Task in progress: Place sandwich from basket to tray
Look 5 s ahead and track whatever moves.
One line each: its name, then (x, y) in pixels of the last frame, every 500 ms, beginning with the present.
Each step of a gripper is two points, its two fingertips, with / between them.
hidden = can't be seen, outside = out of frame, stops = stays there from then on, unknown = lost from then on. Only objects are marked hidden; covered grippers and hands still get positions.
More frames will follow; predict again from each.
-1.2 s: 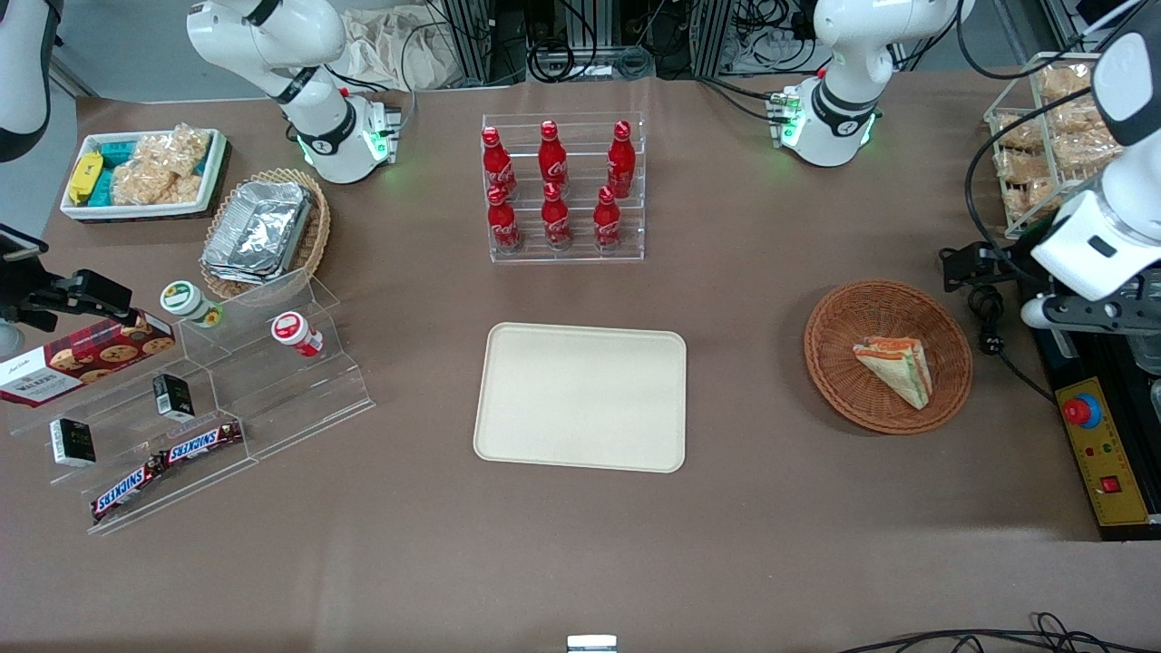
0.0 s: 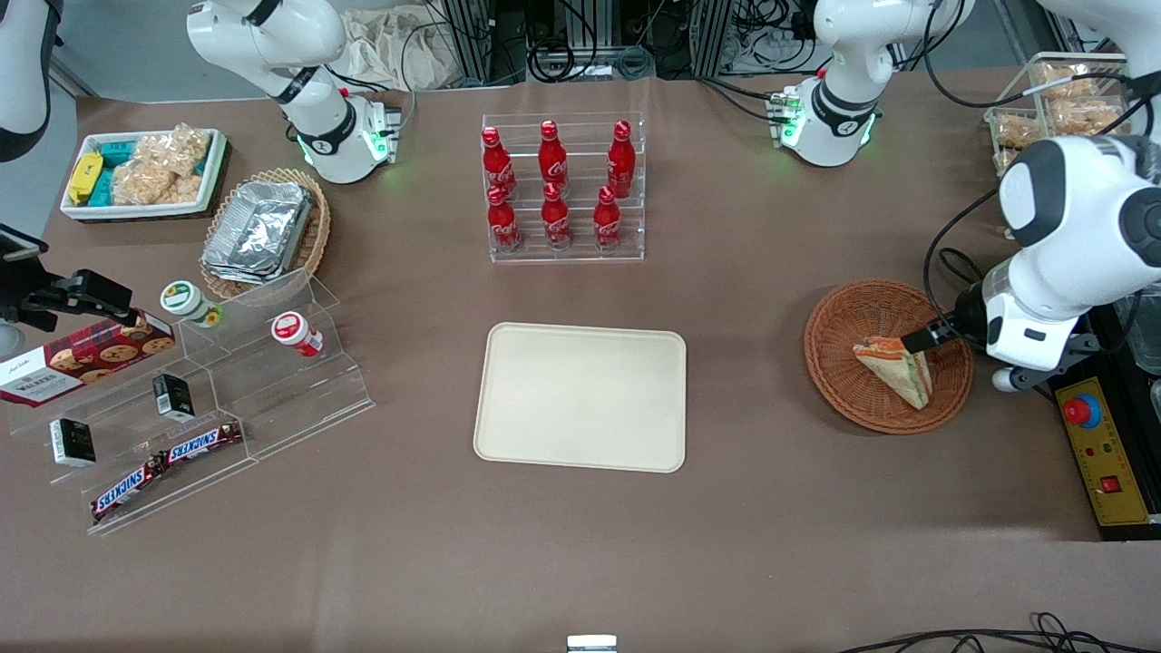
gripper: (914, 353)/(960, 328) (907, 364)/(940, 330) (912, 373)/(940, 337) (903, 384)/(928, 348) (906, 380)/(919, 362) (946, 358)/(954, 350) (882, 349)/(892, 344) (724, 382)/(734, 379) (646, 405)/(655, 404) (644, 409)/(663, 407) (668, 396)/(724, 384)

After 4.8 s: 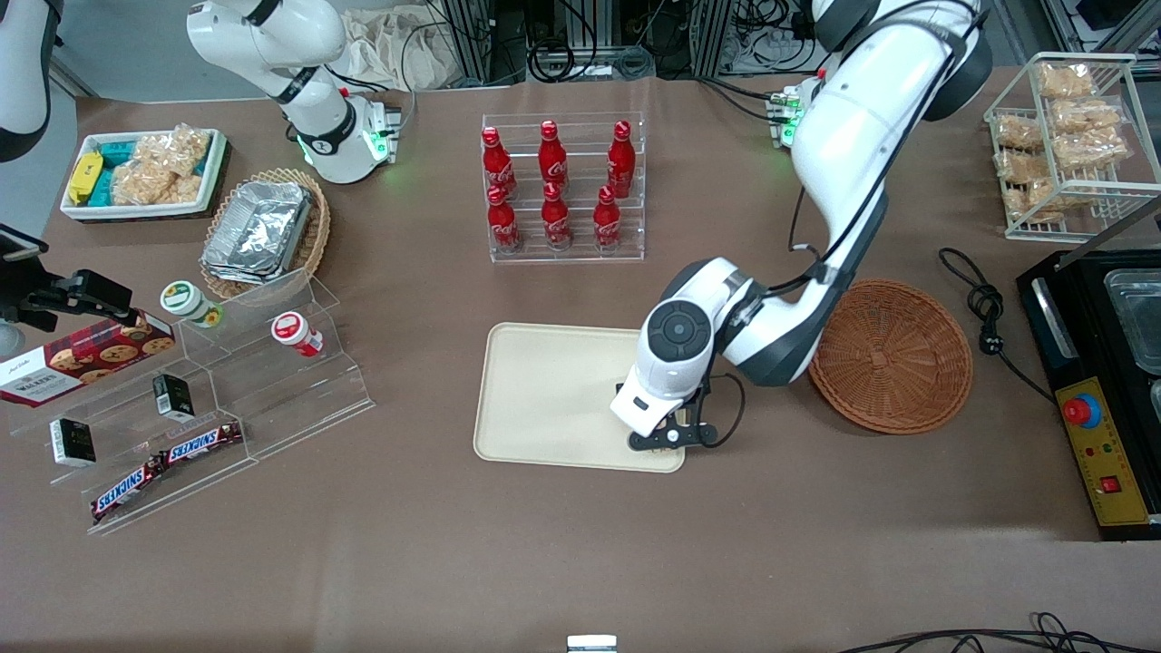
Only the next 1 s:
gripper: (644, 410)/(682, 405) (737, 370)/(798, 350) (856, 321)/(923, 307)

